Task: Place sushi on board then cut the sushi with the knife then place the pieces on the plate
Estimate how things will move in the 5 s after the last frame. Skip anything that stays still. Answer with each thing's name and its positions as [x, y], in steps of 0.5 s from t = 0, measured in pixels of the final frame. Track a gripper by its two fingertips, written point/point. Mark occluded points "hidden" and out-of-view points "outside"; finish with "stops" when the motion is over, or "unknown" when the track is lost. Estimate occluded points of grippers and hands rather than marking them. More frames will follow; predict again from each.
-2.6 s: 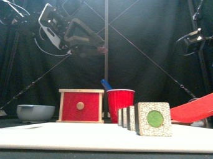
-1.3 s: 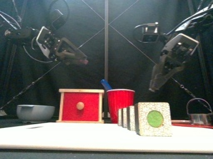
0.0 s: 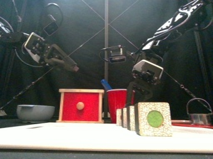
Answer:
sushi piece with red centre: [125, 117] [138, 97] hidden hidden hidden hidden hidden hidden hidden hidden hidden
sushi piece with green centre: [132, 118] [132, 118] [132, 118] [132, 118] [132, 118] [132, 118] [132, 118] [140, 107] [150, 95] hidden hidden
robot's left gripper: [74, 63]/[69, 58] [73, 65]/[68, 60] [73, 65]/[69, 60] [73, 65]/[68, 60] [73, 66]/[68, 61] [73, 66]/[68, 61] [72, 66]/[67, 62] [72, 66]/[67, 62] [72, 67]/[66, 62] stops
robot's right gripper: [126, 107]/[125, 107] [138, 90]/[138, 91] [149, 101]/[151, 101] [147, 114]/[153, 113] [139, 92]/[142, 93] [131, 86]/[129, 89] [130, 96]/[127, 97] [129, 105]/[127, 105] [147, 88]/[148, 89] [160, 106]/[163, 106] [158, 107]/[163, 108]

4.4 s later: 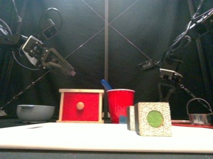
sushi piece with red centre: [140, 118] [140, 118] [140, 118] [140, 118] [141, 118] [145, 115] [159, 102] [176, 110] [181, 116] [182, 118] [182, 118]
robot's right gripper: [160, 102]/[163, 102] [158, 110]/[163, 111] [144, 83]/[144, 87] [139, 84]/[132, 88] [142, 101]/[134, 102] [143, 100]/[139, 101] [157, 93]/[158, 94] [176, 107]/[178, 106] [178, 113]/[182, 113] [171, 103]/[175, 105] [153, 69]/[151, 76]

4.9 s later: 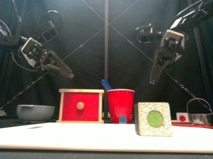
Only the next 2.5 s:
sushi piece with green centre: [153, 119] [153, 119] [153, 119] [151, 119] [148, 98] [154, 99]
robot's right gripper: [153, 72]/[153, 78] [157, 70]/[147, 79] [154, 73]/[142, 84] [154, 106]/[143, 108] [148, 92]/[145, 93] [152, 94]/[154, 93]

